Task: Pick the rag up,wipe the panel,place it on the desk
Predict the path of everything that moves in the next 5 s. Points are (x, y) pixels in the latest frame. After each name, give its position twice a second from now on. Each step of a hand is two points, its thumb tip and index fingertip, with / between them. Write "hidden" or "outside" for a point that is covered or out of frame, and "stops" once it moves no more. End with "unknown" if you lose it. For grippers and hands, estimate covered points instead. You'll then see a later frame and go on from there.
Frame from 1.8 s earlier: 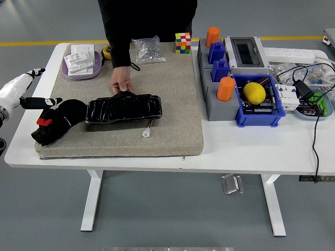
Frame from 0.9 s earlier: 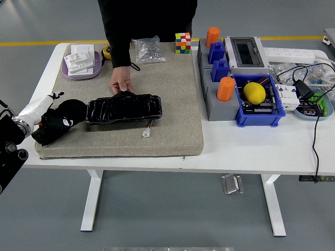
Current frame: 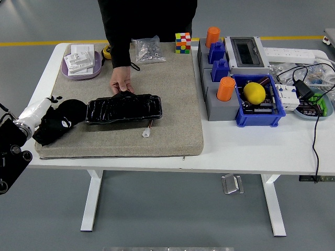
black rolled rag with red tag: (60, 121) (60, 119) (58, 119) (56, 118) (59, 111) (68, 107) (82, 108) (96, 108) (112, 108) (125, 109) (136, 112)
white and black robot hand: (72, 126)/(62, 98) (69, 124)/(59, 102) (67, 122)/(55, 102) (66, 120)/(52, 101) (68, 113)/(54, 94) (77, 109)/(64, 89) (91, 111)/(79, 90) (105, 112)/(94, 91) (121, 112)/(112, 90) (134, 113)/(126, 90) (144, 118)/(139, 94)

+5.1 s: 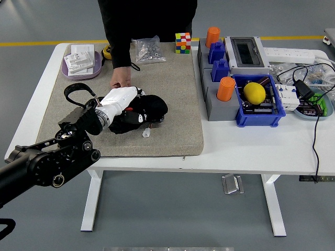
black rolled rag with red tag: (138, 113) (133, 111) (124, 109) (109, 107) (94, 105) (84, 103) (84, 104) (99, 105) (121, 107) (140, 112) (140, 112)
white and black robot hand: (146, 119)/(141, 95) (141, 117)/(135, 93) (132, 114)/(126, 91) (118, 111)/(110, 88) (103, 109)/(94, 86) (92, 107)/(82, 84) (92, 107)/(82, 84) (108, 109)/(99, 86) (129, 111)/(122, 88) (147, 118)/(144, 94) (148, 117)/(145, 93)

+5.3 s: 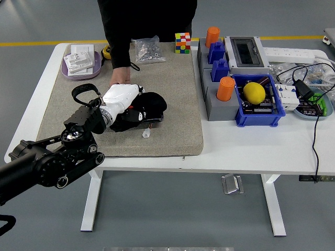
black rolled rag with red tag: (138, 111) (122, 109) (106, 107) (92, 107) (88, 106) (99, 106) (114, 108) (130, 110) (143, 115) (138, 113) (120, 108)
white and black robot hand: (146, 116)/(142, 92) (130, 113)/(126, 90) (114, 111)/(107, 88) (100, 111)/(93, 88) (96, 110)/(88, 87) (107, 110)/(100, 87) (123, 112)/(117, 89) (138, 115)/(134, 91) (150, 120)/(147, 96) (145, 119)/(142, 94) (127, 113)/(122, 89)

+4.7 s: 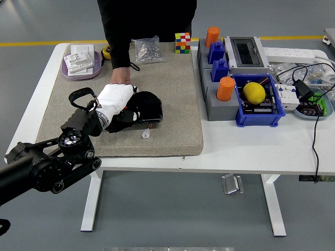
black rolled rag with red tag: (132, 111) (111, 106) (95, 105) (82, 104) (63, 103) (58, 106) (56, 116) (57, 120) stops
white and black robot hand: (140, 117)/(136, 92) (118, 110)/(113, 87) (103, 108)/(96, 85) (90, 108)/(81, 85) (72, 105)/(60, 83) (67, 108)/(53, 87) (67, 119)/(51, 98) (68, 122)/(52, 103) (70, 122)/(54, 102) (72, 116)/(57, 97) (74, 98)/(55, 81)

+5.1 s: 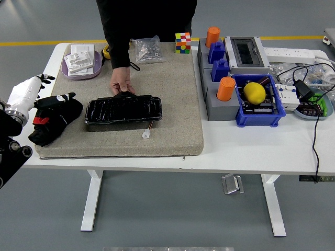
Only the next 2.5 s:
white and black robot hand: (74, 94)/(54, 78) (76, 63)/(55, 47) (63, 37)/(48, 24) (36, 30)/(44, 39) (42, 42)/(51, 50) (45, 43)/(53, 50)

